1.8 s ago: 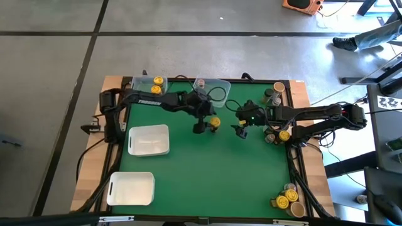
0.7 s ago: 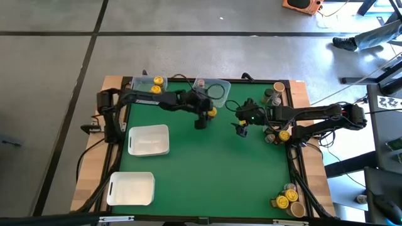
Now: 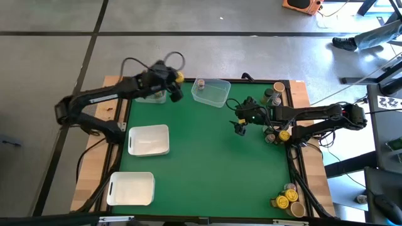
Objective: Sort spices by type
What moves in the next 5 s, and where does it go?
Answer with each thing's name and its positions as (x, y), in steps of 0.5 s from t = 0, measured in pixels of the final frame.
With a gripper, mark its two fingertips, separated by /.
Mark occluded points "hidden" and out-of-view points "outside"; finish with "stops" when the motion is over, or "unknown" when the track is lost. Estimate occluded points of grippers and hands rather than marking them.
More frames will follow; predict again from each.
yellow-lidded spice jar: (179, 80) hidden (151, 80) (150, 83) (150, 84) (150, 85) (150, 85) hidden hidden hidden (150, 85)
robot's left gripper: (177, 72)/(182, 80) (146, 64)/(154, 68) (142, 73)/(151, 76) (145, 78)/(153, 80) (145, 78)/(154, 81) (145, 76)/(154, 80) (158, 73)/(166, 80) (184, 89)/(187, 99) (192, 89)/(194, 100) (192, 93)/(194, 103) (193, 95)/(195, 105)
robot's right gripper: (230, 121)/(235, 107) (229, 120)/(235, 107) (229, 120)/(235, 107) (229, 120)/(235, 107) (229, 120)/(235, 107) (229, 120)/(235, 107) (229, 120)/(235, 107) (229, 119)/(236, 105) (240, 99)/(251, 88) (252, 97)/(264, 87) (258, 96)/(270, 88)

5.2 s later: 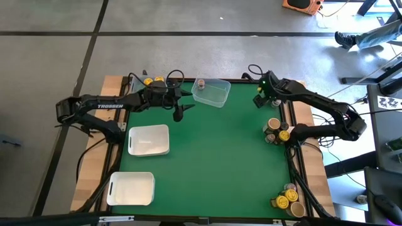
robot's right gripper: (259, 98)/(272, 91) (257, 99)/(269, 91) (254, 100)/(265, 92) (251, 100)/(261, 91) (250, 98)/(261, 89) (248, 104)/(258, 95) (251, 103)/(256, 99) (254, 103)/(256, 101) (248, 100)/(257, 91) (245, 102)/(253, 94) (240, 111)/(243, 106)

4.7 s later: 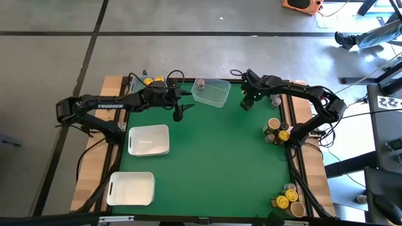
black-lidded spice jar: hidden hidden (217, 119) (214, 118) (211, 116) (207, 115) (207, 115) (207, 115) (207, 115) (207, 115) hidden
robot's left gripper: (192, 95)/(194, 105) (192, 95)/(194, 105) (193, 97)/(195, 108) (191, 103)/(193, 113) (190, 105)/(192, 114) (195, 106)/(196, 116) (207, 106)/(207, 115) (208, 109)/(208, 118) (209, 112)/(209, 119) (202, 110)/(202, 118) (174, 116)/(176, 124)
robot's right gripper: (246, 102)/(250, 97) (233, 117)/(235, 111) (219, 120)/(220, 113) (212, 121)/(214, 114) (210, 123)/(212, 111) (223, 122)/(226, 109) (226, 125)/(230, 113) stops

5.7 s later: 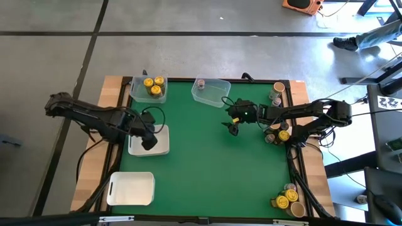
tan-lidded spice canister: (277, 90) (277, 90) (277, 90) (277, 90) (277, 90) (277, 90) (277, 90) (277, 91) (277, 91) (275, 92) (261, 96)
robot's left gripper: (148, 128)/(152, 134) (143, 129)/(147, 136) (142, 129)/(148, 137) (167, 119)/(170, 129) (181, 119)/(183, 130) stops
robot's right gripper: (222, 123)/(225, 110) (222, 123)/(226, 111) (222, 123)/(226, 111) (222, 123)/(226, 111) (239, 102)/(248, 92) (262, 88)/(275, 81) (267, 87)/(280, 81) (270, 91)/(283, 84) (271, 94)/(283, 87) (267, 96)/(279, 88) (252, 100)/(263, 92)

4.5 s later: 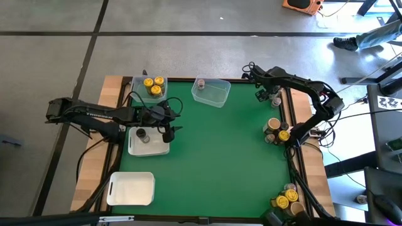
tan-lidded spice canister: (275, 92) (261, 96) (246, 102) (245, 101) (243, 101) (240, 104) (227, 117) (220, 127) stops
robot's left gripper: (180, 116)/(182, 127) (180, 116)/(182, 127) (180, 116)/(183, 127) (180, 116)/(183, 127) (180, 116)/(183, 127) (181, 117)/(183, 127) (184, 117)/(186, 127) (186, 118)/(188, 128) (186, 118)/(188, 129) (192, 114)/(195, 125) (212, 113)/(213, 126)
robot's right gripper: (267, 96)/(279, 88) (252, 100)/(263, 92) (242, 105)/(251, 95) (244, 102)/(253, 93) (241, 106)/(249, 97) (237, 110)/(243, 101) (227, 121)/(229, 111) (223, 131)/(223, 120) (221, 132)/(222, 120) (235, 125)/(238, 112) (236, 130)/(240, 118)

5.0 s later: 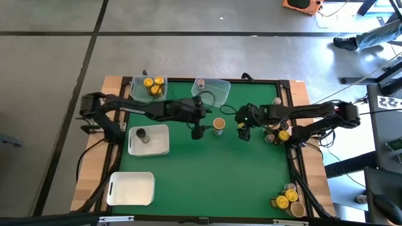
tan-lidded spice canister: (219, 126) (219, 126) (219, 126) (219, 126) (219, 126) (219, 126) (218, 131) (203, 140) (188, 150) (169, 161) (145, 174)
robot's left gripper: (212, 113)/(213, 126) (218, 114)/(219, 128) (220, 119)/(221, 133) (221, 119)/(222, 131) (221, 115)/(222, 128) (221, 121)/(221, 132) (220, 125)/(220, 135) (214, 129)/(215, 141) (194, 137)/(195, 149) (169, 157)/(172, 169) (141, 170)/(147, 181)
robot's right gripper: (236, 130)/(240, 118) (234, 131)/(238, 119) (232, 129)/(236, 118) (231, 129)/(235, 117) stops

